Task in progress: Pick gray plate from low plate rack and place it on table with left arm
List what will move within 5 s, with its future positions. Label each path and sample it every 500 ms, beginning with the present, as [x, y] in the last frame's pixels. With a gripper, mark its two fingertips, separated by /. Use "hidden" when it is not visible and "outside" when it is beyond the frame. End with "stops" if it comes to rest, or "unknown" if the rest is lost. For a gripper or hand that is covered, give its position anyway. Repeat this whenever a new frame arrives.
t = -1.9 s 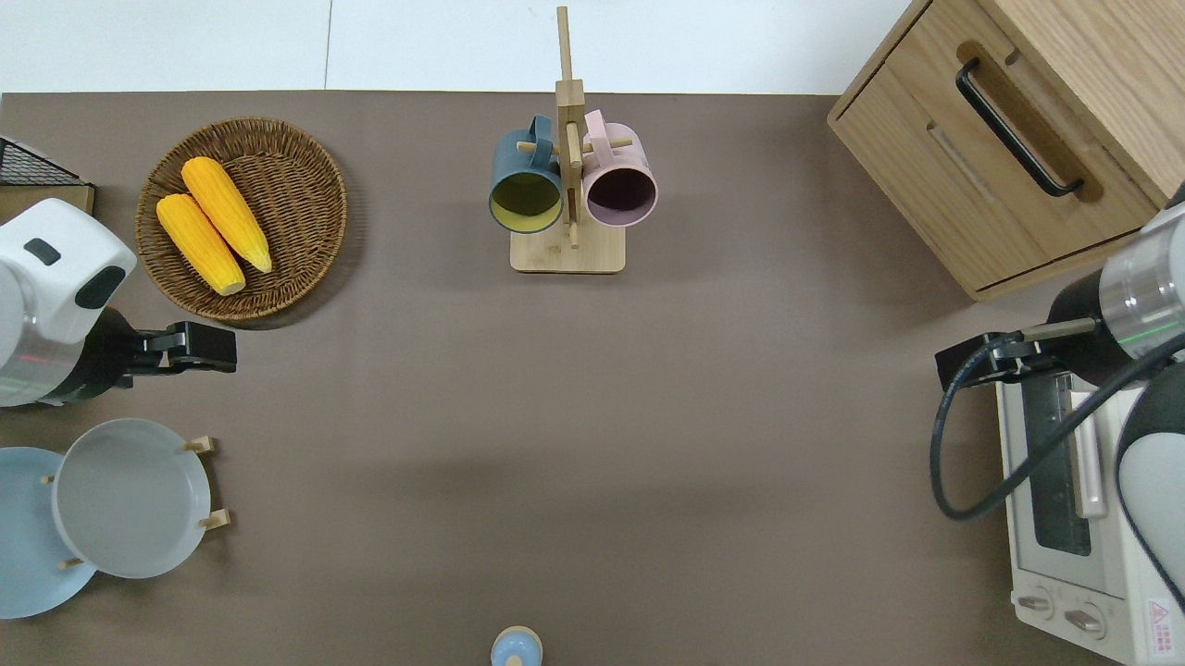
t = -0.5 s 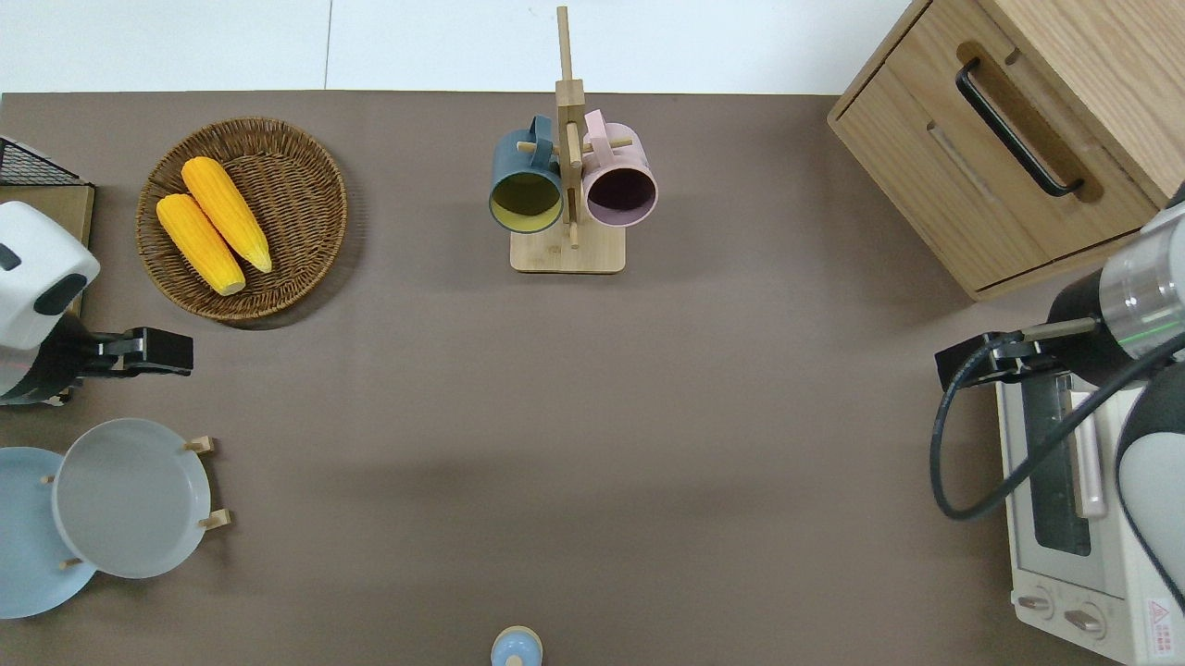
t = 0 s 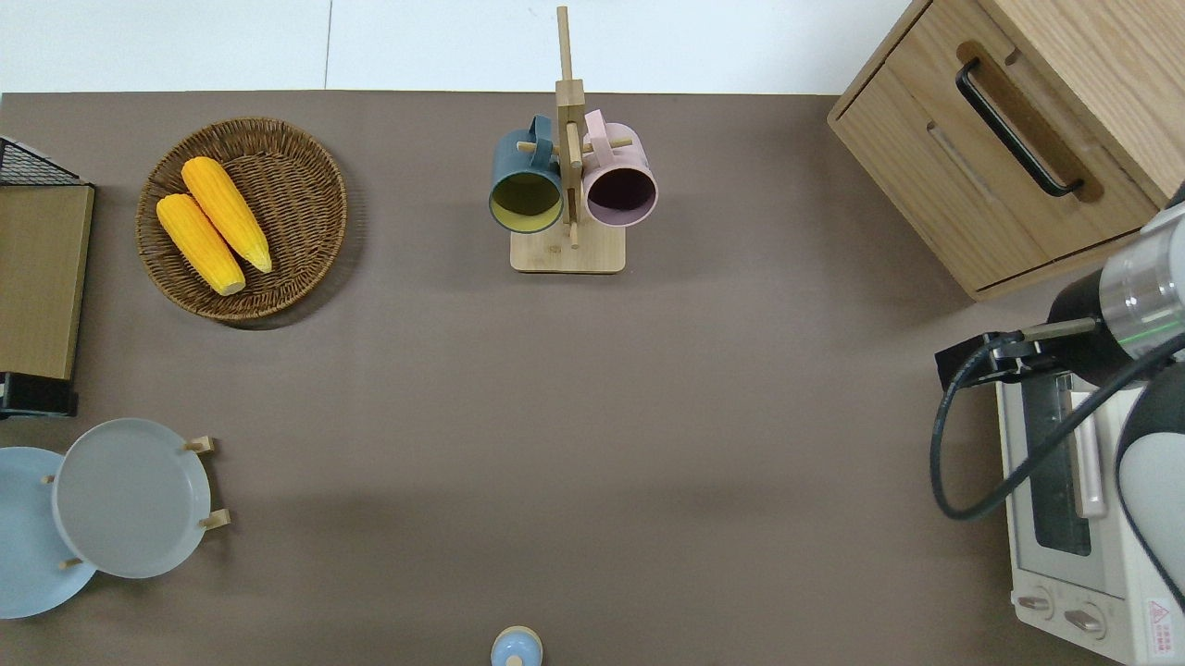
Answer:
gray plate: [131, 498] [131, 498] [131, 498] [131, 498] [129, 501] [128, 503] [128, 503] [109, 503] [87, 503] [61, 506] [97, 498]
robot's left gripper: [67, 410]/outside [66, 471]/outside [76, 484]/outside [94, 493]/[11, 504] [82, 498]/[43, 503] [59, 503]/[50, 505] [59, 503]/[50, 504] [50, 503]/[40, 504] [15, 500]/[5, 501] outside outside

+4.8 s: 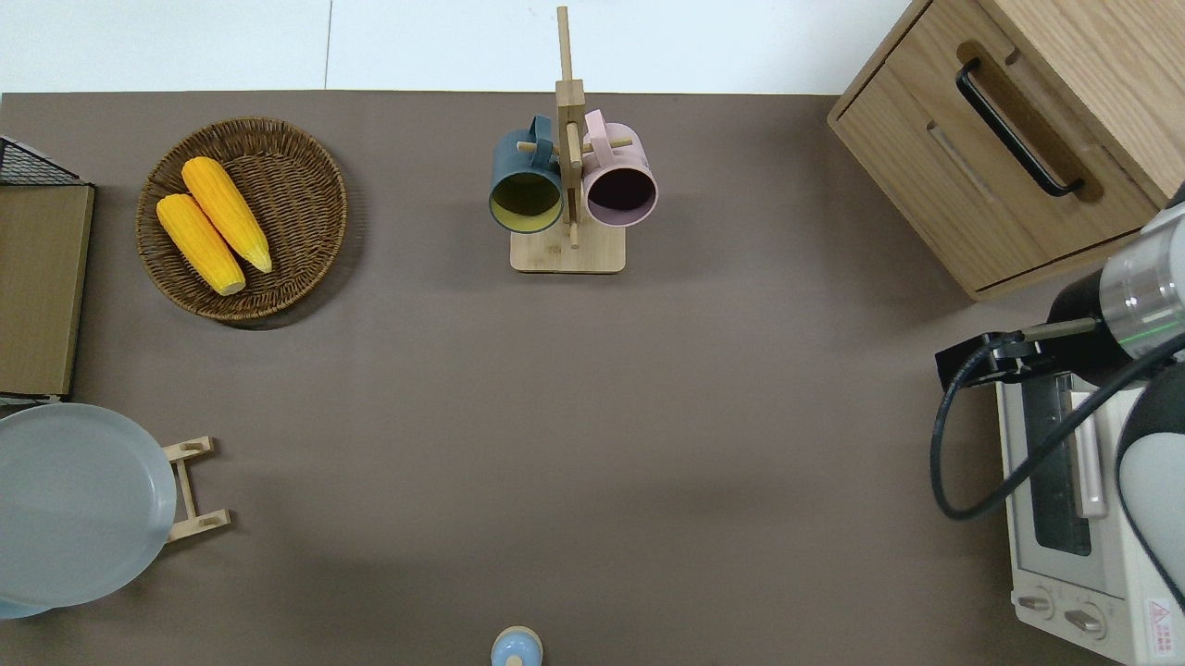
gray plate: [67, 505] [142, 487] [209, 483] [257, 480] [294, 472] [313, 468] stops
robot's left gripper: outside [33, 491]/[21, 494] [132, 488]/[121, 492] [190, 485]/[181, 488] [230, 478]/[221, 481] [256, 476]/[248, 479] [274, 470]/[232, 485] [286, 463]/[209, 490] [245, 422]/[159, 452] [202, 359]/[106, 389] [198, 331]/[103, 358]

